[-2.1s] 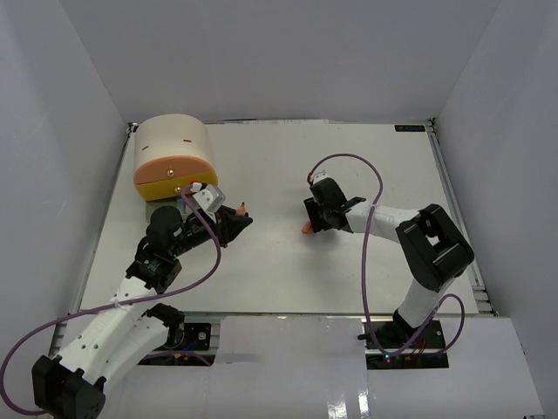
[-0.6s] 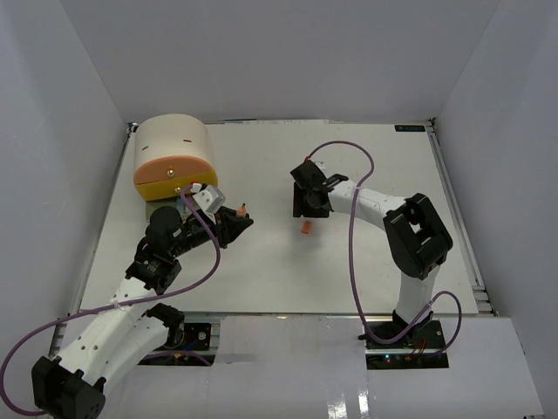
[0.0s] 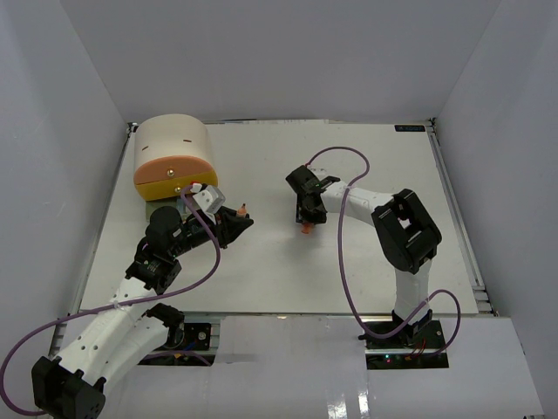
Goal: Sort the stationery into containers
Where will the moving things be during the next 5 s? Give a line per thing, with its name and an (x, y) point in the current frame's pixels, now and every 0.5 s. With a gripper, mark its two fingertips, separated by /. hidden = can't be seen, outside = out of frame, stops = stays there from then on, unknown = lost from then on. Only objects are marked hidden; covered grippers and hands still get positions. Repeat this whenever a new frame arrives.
orange highlighter cap: (307, 228) (303, 230) (301, 231) (299, 231) (299, 231) (299, 231) (298, 232) hidden (263, 170) (242, 180) (234, 189)
robot's right gripper: (303, 221)/(314, 222) (300, 225)/(309, 225) (299, 228)/(309, 228) (290, 222)/(301, 221) (293, 219)/(304, 217) (293, 223)/(305, 222) (294, 229)/(304, 228) (294, 220)/(301, 219) (268, 167)/(276, 165) (234, 178)/(241, 175) (229, 186)/(237, 182)

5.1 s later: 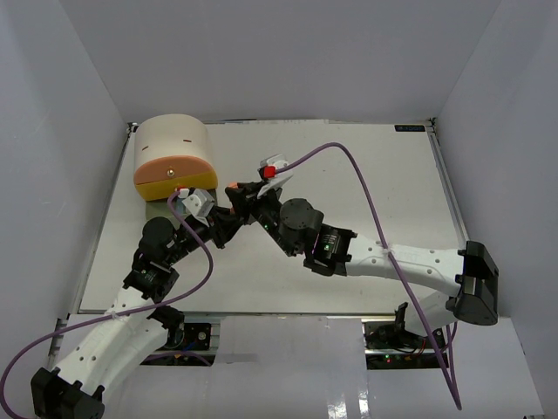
orange highlighter cap: (233, 190) (234, 195) (236, 197) (241, 196) (240, 194) (241, 192) (244, 192) (244, 199) (244, 203) (242, 203) (242, 200)
robot's left gripper: (245, 212)/(248, 215) (243, 210)/(247, 214) (244, 211)/(248, 214) (250, 205)/(253, 208) (250, 203)/(253, 206) (248, 202)/(251, 206) (251, 201)/(254, 204) (252, 212)/(255, 215) (253, 215)/(256, 218) (253, 213)/(256, 216) (252, 209)/(255, 212)
robot's right gripper: (228, 187)/(236, 184) (228, 193)/(236, 189) (230, 196)/(237, 193) (235, 193)/(243, 191) (234, 193)/(242, 191) (234, 194)/(242, 192) (237, 193)/(245, 191) (238, 201)/(246, 199) (239, 204)/(247, 201) (237, 203)/(248, 200) (232, 205)/(250, 198)

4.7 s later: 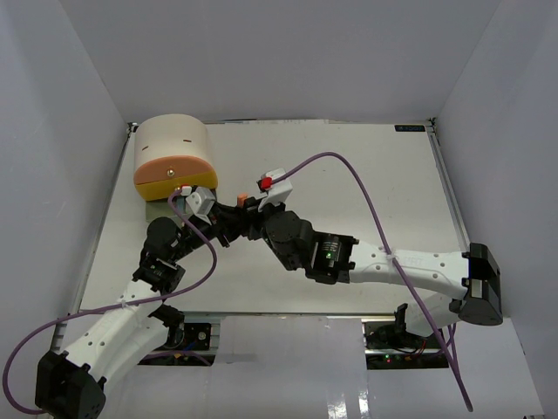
orange highlighter cap: (242, 203) (242, 198) (241, 192) (195, 195) hidden hidden hidden hidden hidden hidden hidden
black highlighter with orange tip: (242, 217) (242, 214) (241, 209) (205, 206) hidden hidden hidden hidden hidden hidden hidden
robot's left gripper: (253, 211)/(255, 214) (252, 208)/(255, 212) (251, 204)/(254, 206) (210, 205)/(212, 202) (186, 202)/(187, 197) (186, 203)/(188, 191) (184, 199)/(189, 182) (179, 220)/(198, 208) (178, 231)/(198, 219) (179, 221)/(195, 211) (181, 213)/(196, 204)
robot's right gripper: (236, 207)/(248, 203) (229, 204)/(254, 194) (277, 185)/(312, 178) (312, 211)/(343, 206) (328, 220)/(358, 216) (331, 221)/(360, 217) (334, 224)/(364, 220) (343, 223)/(374, 219) (344, 226)/(374, 222) stops

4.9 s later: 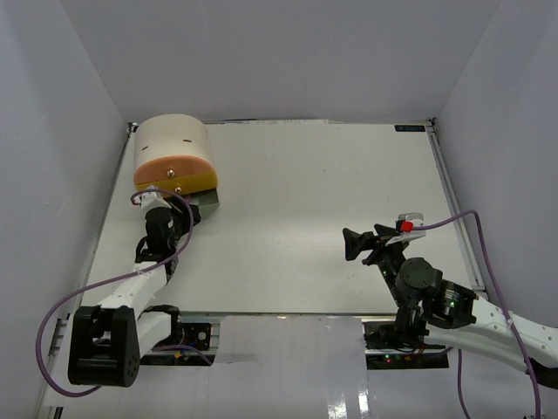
robot's left gripper: (181, 216)/(196, 206) (183, 208)/(199, 200) (182, 202)/(198, 195) (185, 210)/(201, 203) (186, 209)/(201, 201) (181, 201)/(196, 191) (180, 197)/(196, 186) (177, 195)/(196, 185) (148, 170)/(179, 164) (136, 210)/(170, 208) (130, 232)/(163, 228)
robot's right gripper: (344, 229)/(374, 224) (343, 230)/(372, 226) (341, 231)/(371, 226) (341, 231)/(371, 226) (341, 232)/(371, 227) (340, 233)/(370, 228) (340, 233)/(370, 227) (344, 232)/(374, 226) (362, 218)/(395, 212) (384, 220)/(417, 213) (383, 222)/(416, 215)

